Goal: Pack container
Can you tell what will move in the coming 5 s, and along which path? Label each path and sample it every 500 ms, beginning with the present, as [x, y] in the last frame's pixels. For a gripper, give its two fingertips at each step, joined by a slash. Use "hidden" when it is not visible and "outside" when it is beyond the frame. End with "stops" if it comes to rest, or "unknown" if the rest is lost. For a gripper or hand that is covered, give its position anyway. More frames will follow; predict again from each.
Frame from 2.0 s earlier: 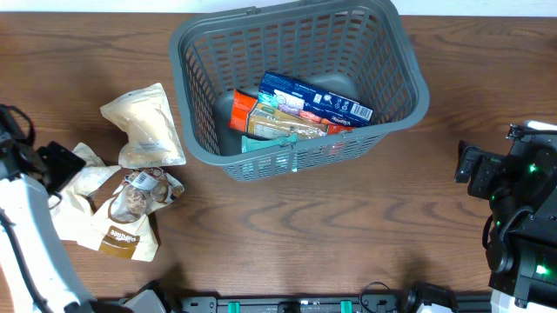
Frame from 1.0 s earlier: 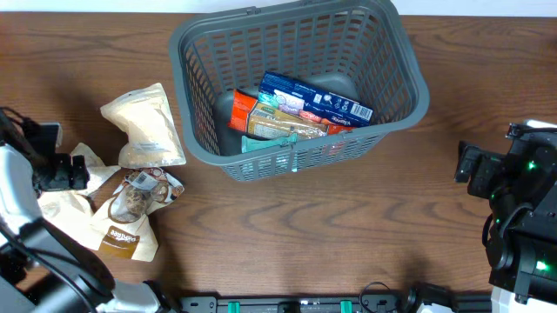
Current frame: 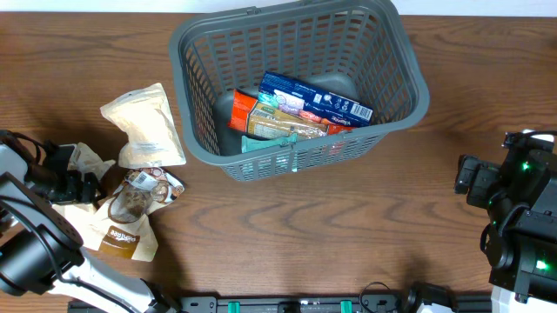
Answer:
crumpled cream pouch: [78, 191] [79, 186] [71, 170] [79, 59] [194, 40] [267, 71] [296, 114] [289, 123] stops
robot's left gripper: [64, 200]/[100, 196] [77, 194]/[79, 194] [64, 172]/[66, 172] [35, 58]/[39, 59] [195, 27]/[197, 30] [260, 62]/[262, 64] [263, 57]/[278, 87] [172, 20]/[204, 45] [105, 96]/[141, 94] [106, 128]/[147, 116] [120, 138]/[158, 125]

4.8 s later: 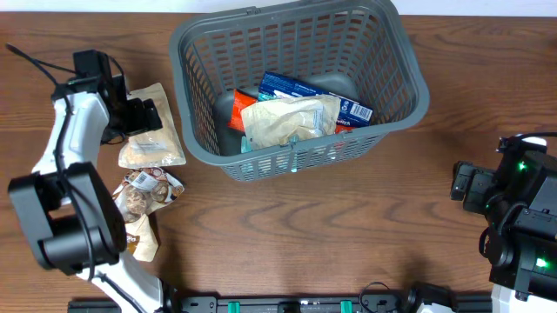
beige grain pouch: [146, 127] [145, 129] [136, 116] [116, 81] [95, 47] [160, 31] [243, 61] [321, 97] [337, 109] stops
robot's left gripper: [117, 136]/[155, 124] [126, 142]/[162, 129] [138, 138]/[151, 133] [143, 134]/[145, 133] [97, 71]/[99, 71] outside [267, 55]/[268, 56] [297, 76]/[311, 101] [245, 41]/[280, 66] [47, 76]/[107, 69] [72, 162]/[119, 155]
robot's right gripper: [466, 168]/[525, 181] [464, 168]/[523, 181] [463, 168]/[522, 181] [463, 168]/[521, 180] [463, 168]/[521, 180] [463, 168]/[521, 180] [461, 168]/[519, 180] [461, 168]/[519, 179] [461, 167]/[519, 179] [456, 165]/[513, 176] [456, 164]/[513, 175]

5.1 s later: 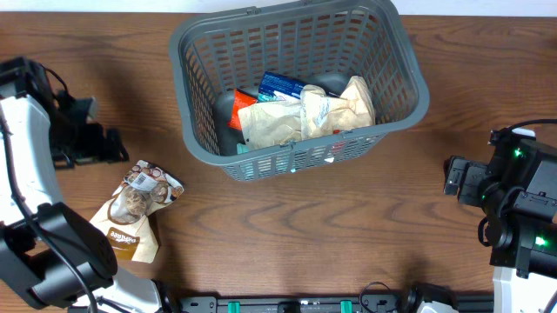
brown and cream printed snack bag: [131, 213] [131, 213] [131, 213] [131, 213] [131, 213] [133, 213] [133, 213] [131, 210] [121, 196] [104, 165] [74, 69]
robot's left gripper: [79, 171]/[124, 165] [90, 200]/[138, 196] [106, 233]/[154, 233] [110, 222]/[157, 225] [115, 207]/[159, 210] [101, 202]/[144, 207] [105, 199]/[148, 204] [117, 202]/[146, 206] [126, 198]/[130, 199] [97, 163]/[102, 163] [64, 67]/[72, 68]
robot's right gripper: [456, 164]/[513, 175] [456, 164]/[512, 175] [447, 163]/[502, 172] stops

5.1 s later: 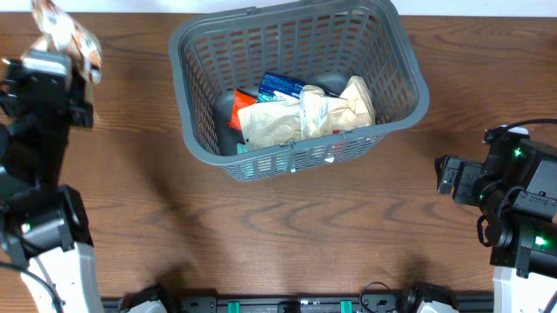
brown and cream printed snack bag: [70, 54] [152, 22] [284, 46] [333, 95] [335, 100] stops
robot's left gripper: [60, 49]/[67, 50] outside [299, 37]/[300, 37] [294, 68]/[321, 92] [222, 23]/[264, 50] [116, 97]/[169, 99] [90, 162]/[145, 160] [73, 237]/[137, 227] [67, 298]/[132, 279] [63, 296]/[127, 276] [76, 229]/[138, 218]

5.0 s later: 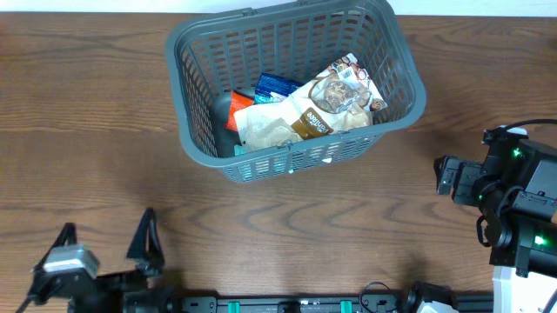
robot's left gripper: [78, 224]/[140, 214] [109, 187]/[165, 186] [132, 175]/[182, 178] [138, 178]/[186, 182] stops
robot's right gripper: [446, 163]/[501, 172] [446, 163]/[500, 172] [446, 163]/[500, 172] [446, 163]/[500, 172] [446, 163]/[500, 172] [446, 163]/[500, 172] [443, 165]/[501, 172] [420, 165]/[478, 161] [392, 169]/[441, 159] [375, 180]/[419, 169] [375, 181]/[418, 170]

